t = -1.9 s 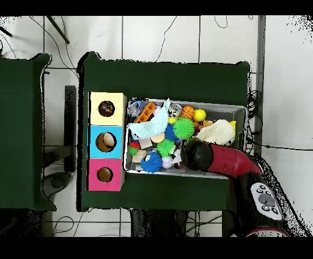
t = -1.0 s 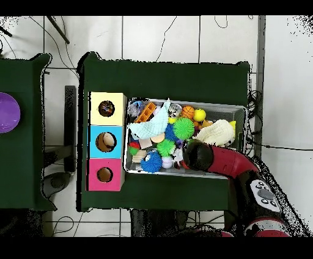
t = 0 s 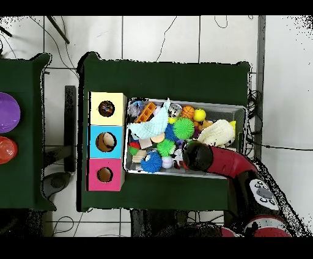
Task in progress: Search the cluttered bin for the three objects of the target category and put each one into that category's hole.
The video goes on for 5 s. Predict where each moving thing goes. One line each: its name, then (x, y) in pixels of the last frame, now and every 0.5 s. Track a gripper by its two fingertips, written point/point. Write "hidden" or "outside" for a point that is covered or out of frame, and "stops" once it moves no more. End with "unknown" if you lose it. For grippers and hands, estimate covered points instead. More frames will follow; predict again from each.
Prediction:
gripper: (194, 146)/(194, 146) (194, 143)/(194, 143) (196, 142)/(196, 142) (199, 137)/(199, 137) (201, 124)/(201, 124) (201, 116)/(201, 116) (201, 115)/(201, 115) (194, 112)/(194, 112) (187, 110)/(187, 110) (181, 115)/(181, 115) (165, 121)/(165, 121)

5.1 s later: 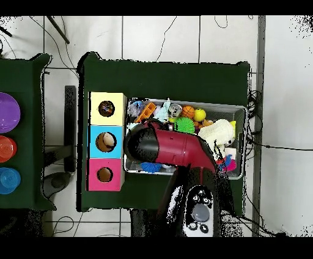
gripper: (163, 121)/(163, 121) (153, 121)/(153, 121) (151, 114)/(151, 114) (150, 109)/(150, 109) (148, 98)/(148, 98) (145, 91)/(145, 91) (135, 90)/(135, 90) (126, 92)/(126, 92) (122, 93)/(122, 93) (118, 94)/(118, 94) (112, 97)/(112, 97)

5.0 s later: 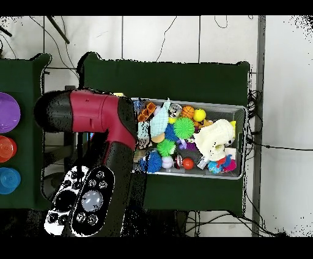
gripper: (112, 97)/(112, 97) (108, 100)/(108, 100) (110, 104)/(110, 104) (113, 105)/(113, 105) (115, 105)/(115, 105) (115, 105)/(115, 105) (115, 105)/(115, 105) (114, 106)/(114, 106) stops

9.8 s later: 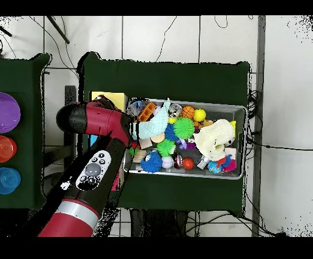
gripper: (117, 103)/(117, 103) (117, 103)/(117, 103) (117, 103)/(117, 103) (117, 104)/(117, 104) (115, 107)/(115, 107) (111, 110)/(111, 110) (109, 110)/(109, 110) (109, 110)/(109, 110) (109, 110)/(109, 110) (111, 112)/(111, 112) (113, 111)/(113, 111)

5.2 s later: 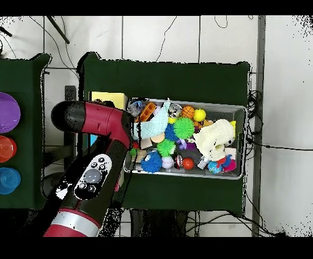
gripper: (113, 111)/(113, 111) (110, 107)/(114, 111) (108, 106)/(115, 112) (108, 106)/(115, 112) (109, 107)/(114, 111) (114, 109)/(114, 109) (113, 107)/(115, 109) (109, 105)/(116, 111) (109, 105)/(116, 111) (114, 108)/(114, 108) (114, 105)/(114, 105)

